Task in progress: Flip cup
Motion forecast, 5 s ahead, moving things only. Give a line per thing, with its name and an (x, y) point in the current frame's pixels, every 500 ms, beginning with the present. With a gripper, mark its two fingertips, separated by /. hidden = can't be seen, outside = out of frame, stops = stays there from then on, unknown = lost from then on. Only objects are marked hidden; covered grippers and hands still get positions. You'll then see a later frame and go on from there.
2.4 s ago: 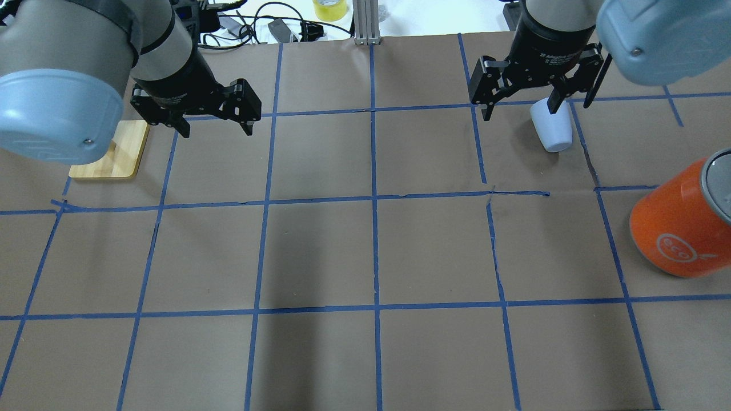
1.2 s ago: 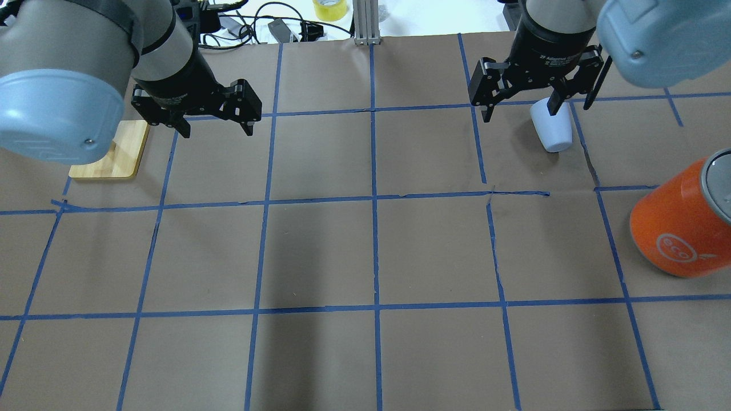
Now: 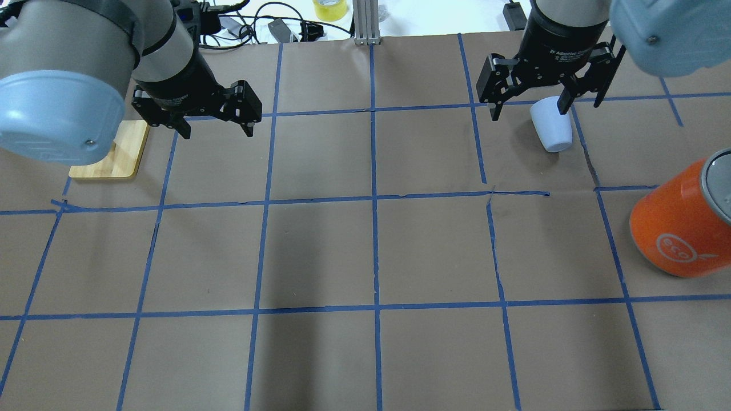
pale blue cup: (552, 123) (552, 123) (552, 123) (552, 123) (552, 123) (552, 122) (514, 113) (452, 115) (401, 123) (370, 151) (348, 172)
robot's right gripper: (497, 114)/(558, 108) (514, 89)/(575, 85) (542, 94)/(591, 88) (546, 109)/(585, 102) (540, 120)/(576, 114) (537, 123)/(571, 120) (508, 111)/(537, 103) (426, 123)/(449, 102) (378, 147)/(382, 117) (360, 172)/(354, 142) (351, 187)/(345, 157)

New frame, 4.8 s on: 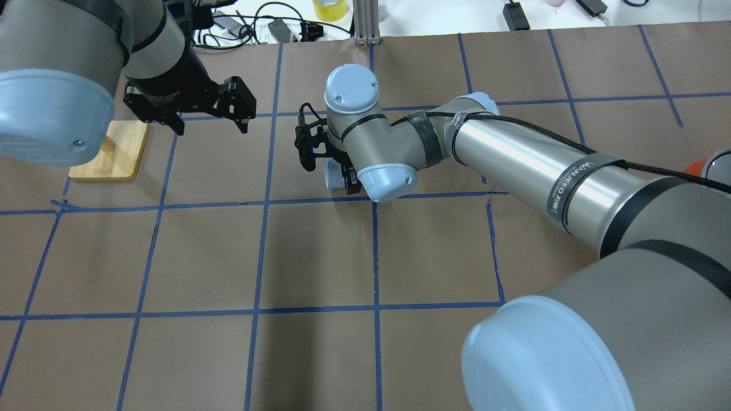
robot's left gripper: (186, 131)/(244, 128) (186, 131)/(244, 128) (186, 131)/(243, 128) (189, 132)/(246, 129) (204, 140)/(254, 130) (241, 141)/(275, 120) (279, 168)/(305, 146) (314, 179)/(334, 153) (323, 169)/(342, 140) (330, 170)/(347, 146) (332, 168)/(347, 147)
robot's right gripper: (352, 185)/(346, 155) (349, 188)/(343, 158) (349, 176)/(343, 138) (374, 151)/(375, 107) (469, 123)/(485, 75) (490, 105)/(537, 73) (486, 88)/(549, 80) (487, 95)/(550, 91) (496, 122)/(561, 118) (496, 108)/(561, 103) (496, 69)/(559, 64)

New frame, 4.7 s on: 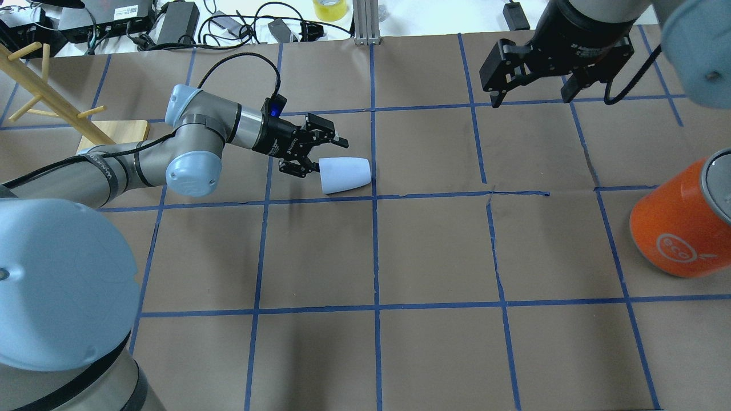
pale blue cup: (345, 175) (345, 175) (339, 160) (305, 140) (236, 122) (207, 103) (210, 98) (204, 116) (213, 119) (220, 127) (219, 127)
robot's left gripper: (330, 169)/(347, 145) (337, 163)/(346, 151) (339, 142)/(340, 140) (308, 125)/(310, 124) (243, 111)/(246, 111) (218, 96)/(221, 97) (224, 91)/(227, 92) (215, 107)/(217, 108) (224, 111)/(227, 111) (224, 118)/(234, 118) (214, 118)/(240, 119)
robot's right gripper: (496, 84)/(560, 79) (499, 71)/(561, 64) (495, 74)/(556, 67) stops

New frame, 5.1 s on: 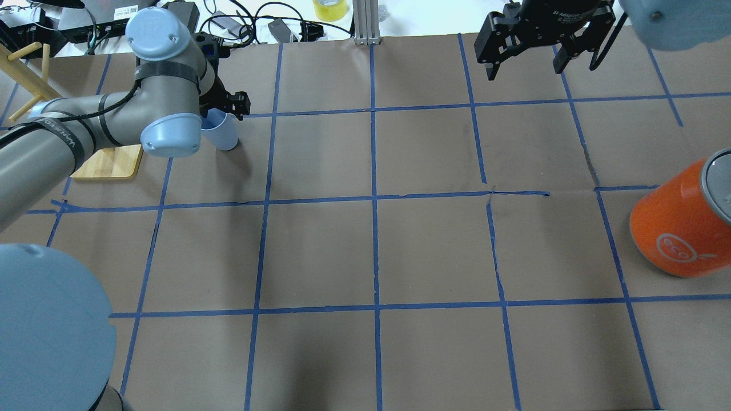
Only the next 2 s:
robot's left gripper: (209, 115)/(239, 117) (177, 98)/(219, 100) (145, 91)/(201, 92) (146, 90)/(205, 89) (152, 95)/(210, 94)

